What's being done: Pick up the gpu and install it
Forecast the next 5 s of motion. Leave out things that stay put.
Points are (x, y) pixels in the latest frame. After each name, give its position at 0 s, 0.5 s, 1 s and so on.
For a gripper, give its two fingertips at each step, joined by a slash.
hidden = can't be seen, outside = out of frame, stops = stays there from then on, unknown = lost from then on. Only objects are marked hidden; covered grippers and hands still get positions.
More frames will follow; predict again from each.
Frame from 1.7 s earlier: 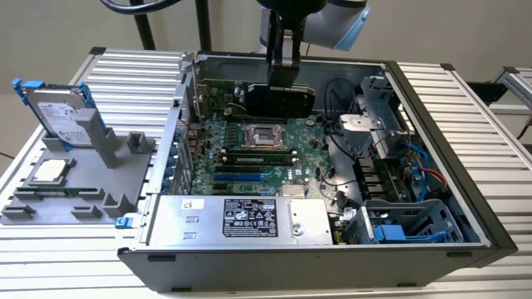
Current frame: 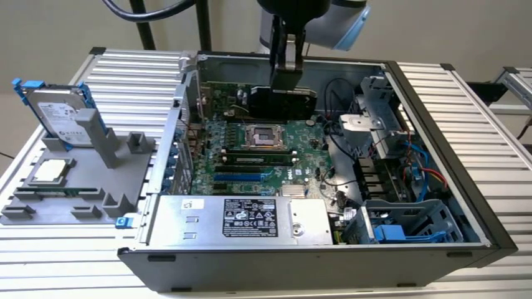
graphics card with black cooler: (256, 101) (256, 99) (256, 97) (258, 96) (261, 96) (264, 96) stops

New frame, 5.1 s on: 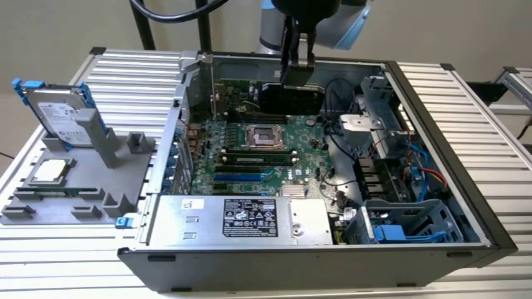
graphics card with black cooler: (267, 97) (267, 98) (266, 100) (266, 103) (265, 105) (265, 107) (265, 108) (265, 110) stops
gripper: (286, 92)/(286, 92) (285, 92)/(285, 92) (285, 95)/(285, 95) (284, 97)/(284, 97) (284, 100)/(284, 100) (284, 102)/(284, 102) (283, 104)/(283, 104) (283, 106)/(283, 106) stops

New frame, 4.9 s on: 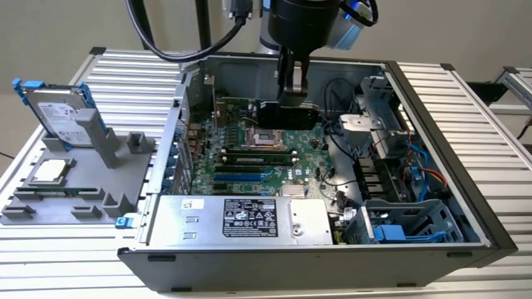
graphics card with black cooler: (264, 113) (264, 114) (264, 115) (263, 115) (263, 116) (262, 117) (261, 118) (260, 119) (258, 120) stops
gripper: (282, 109)/(282, 109) (282, 110)/(282, 110) (282, 111)/(282, 111) (282, 112)/(282, 112) (281, 113)/(281, 113) (280, 113)/(280, 113) (278, 114)/(278, 114) (277, 115)/(277, 115) (276, 116)/(276, 116) stops

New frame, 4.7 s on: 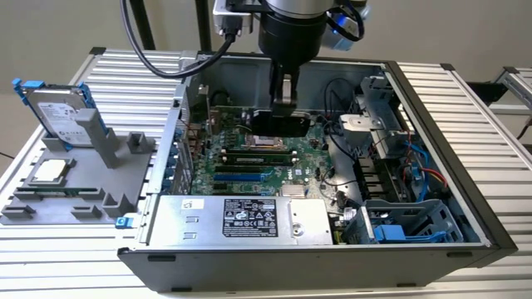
graphics card with black cooler: (257, 121) (256, 122) (255, 123) (254, 124) (253, 125) (253, 125) (252, 126) (252, 127) stops
gripper: (275, 117)/(275, 117) (274, 119)/(274, 119) (273, 120)/(273, 120) (272, 120)/(272, 120) (272, 121)/(272, 121) (271, 122)/(271, 122) (270, 123)/(270, 123) (269, 124)/(269, 124) stops

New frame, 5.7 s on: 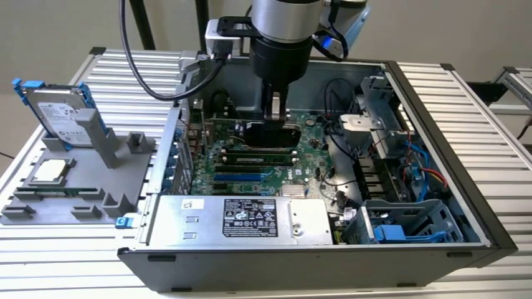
graphics card with black cooler: (250, 133) (250, 135) (250, 136) (250, 136) (250, 136) (250, 136) (250, 137) (250, 138) (250, 141) (249, 143) (248, 146)
gripper: (267, 129)/(267, 129) (267, 131)/(267, 131) (267, 132)/(267, 132) (267, 132)/(267, 132) (267, 132)/(267, 132) (267, 132)/(267, 132) (267, 133)/(267, 133) (267, 134)/(267, 134) (267, 137)/(267, 137) (266, 140)/(266, 140) (266, 143)/(266, 143)

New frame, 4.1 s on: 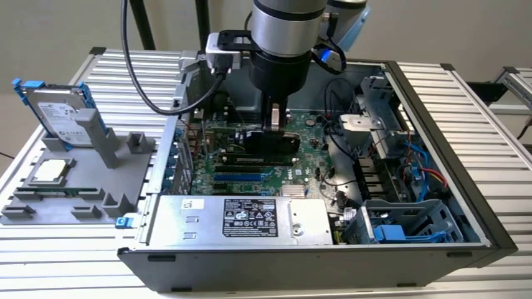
graphics card with black cooler: (250, 141) (249, 144) (248, 146) (246, 148) (245, 151) (244, 152) (244, 153) (243, 154) (241, 156) (237, 157) (234, 158)
gripper: (267, 138)/(267, 138) (266, 141)/(266, 141) (265, 143)/(265, 143) (263, 145)/(263, 145) (262, 146)/(262, 146) (261, 148)/(261, 148) (260, 149)/(260, 149) (259, 151)/(259, 151) (257, 153)/(257, 153) (255, 155)/(255, 155) (253, 156)/(253, 156)

